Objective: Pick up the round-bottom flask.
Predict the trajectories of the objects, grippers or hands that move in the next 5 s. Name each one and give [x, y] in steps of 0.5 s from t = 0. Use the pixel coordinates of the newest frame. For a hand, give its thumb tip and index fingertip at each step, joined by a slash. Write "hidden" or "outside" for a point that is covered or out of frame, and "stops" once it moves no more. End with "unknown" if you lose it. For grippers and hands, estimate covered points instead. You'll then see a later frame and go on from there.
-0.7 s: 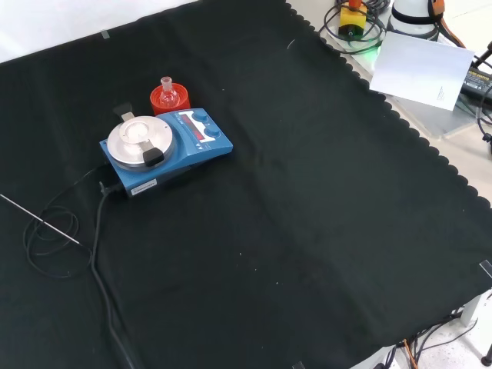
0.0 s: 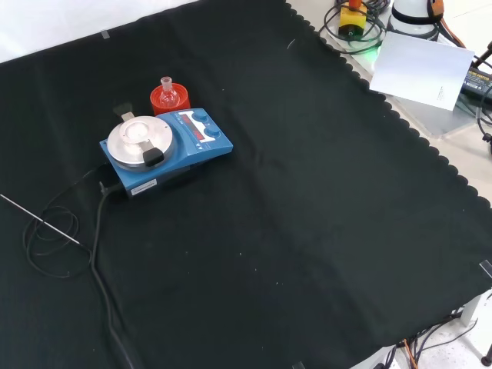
white five-fingered robot hand: outside outside outside outside outside [161, 21]/[133, 18] [158, 40]/[134, 35] [159, 54]/[135, 47] [166, 67]/[140, 58] [170, 75]/[144, 65] [174, 78]/[147, 68]

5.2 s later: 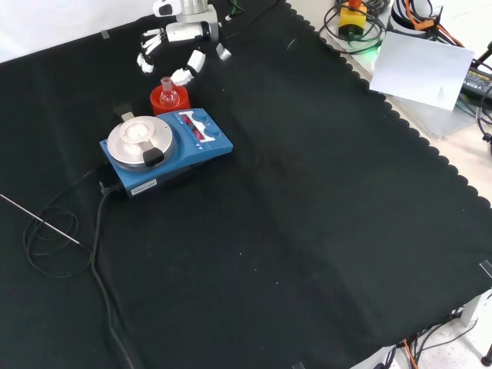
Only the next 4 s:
round-bottom glass flask: [168, 93] [168, 93] [168, 93] [168, 93] [168, 93] [168, 93] [167, 91] [166, 85] [165, 79]
white five-fingered robot hand: [175, 79]/[148, 70] [176, 84]/[149, 74] [176, 87]/[152, 78] [175, 87]/[158, 80] [173, 88]/[158, 81] [171, 89]/[158, 82] [171, 88]/[158, 80] [171, 83]/[159, 76] [171, 78]/[159, 71]

